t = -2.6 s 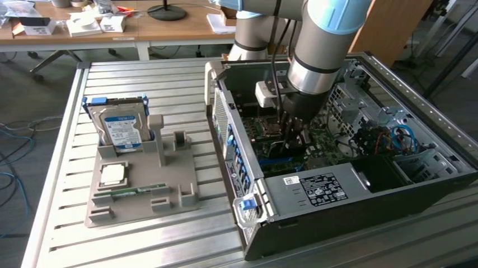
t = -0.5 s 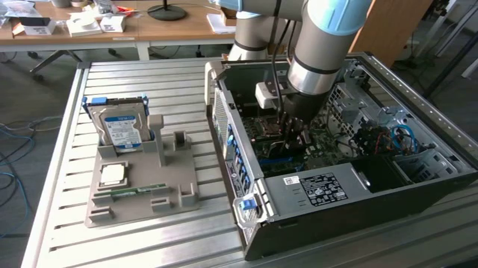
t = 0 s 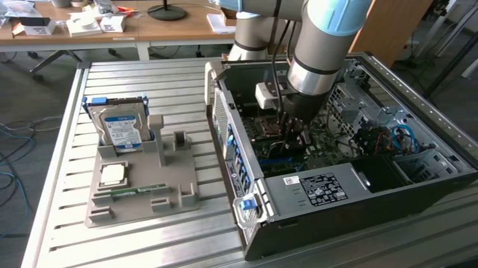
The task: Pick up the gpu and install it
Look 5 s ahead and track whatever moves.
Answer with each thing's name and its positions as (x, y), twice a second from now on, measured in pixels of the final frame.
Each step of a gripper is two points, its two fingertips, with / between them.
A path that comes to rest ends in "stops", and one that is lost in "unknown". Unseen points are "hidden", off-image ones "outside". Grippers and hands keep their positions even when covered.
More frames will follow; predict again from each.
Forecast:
gripper: (283, 144)/(286, 150) (283, 144)/(285, 150) (283, 144)/(285, 150) (283, 144)/(285, 150) (283, 144)/(285, 150) (282, 143)/(286, 151) (282, 142)/(286, 151) (284, 139)/(288, 148) (286, 133)/(290, 142) (288, 127)/(292, 135) (291, 120)/(295, 129)

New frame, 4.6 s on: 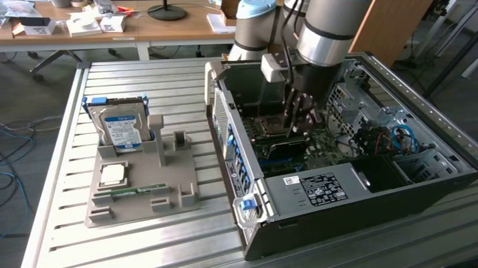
gripper: (289, 125)/(293, 134) (291, 119)/(296, 128) (293, 114)/(298, 122) (294, 111)/(299, 120) (294, 111)/(299, 120) (294, 111)/(299, 120) (295, 113)/(298, 119) (296, 116)/(296, 116) (296, 116)/(296, 116) (297, 117)/(297, 117) (298, 120)/(298, 120)

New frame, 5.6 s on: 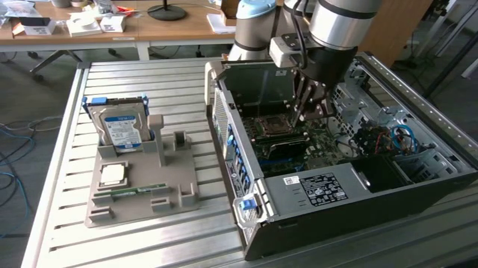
gripper: (299, 123)/(299, 124) (297, 127)/(297, 127) (295, 130)/(296, 130) (294, 133)/(294, 133) (293, 134)/(293, 134) (292, 136)/(292, 136) (288, 138)/(288, 138) (286, 139)/(286, 139) (285, 137)/(285, 137) stops

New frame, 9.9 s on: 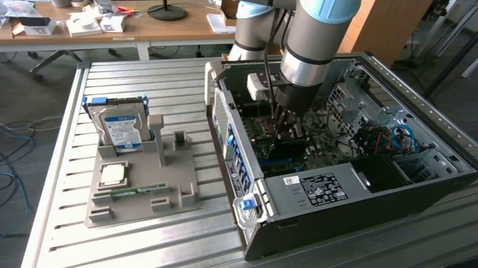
gripper: (278, 140)/(278, 140) (277, 141)/(277, 141) (277, 141)/(277, 141) (276, 141)/(277, 142) (276, 142)/(276, 142) (276, 142)/(276, 142) (276, 141)/(276, 141) (277, 138)/(277, 138) (278, 135)/(279, 135) (280, 132)/(280, 132) (281, 130)/(281, 130)

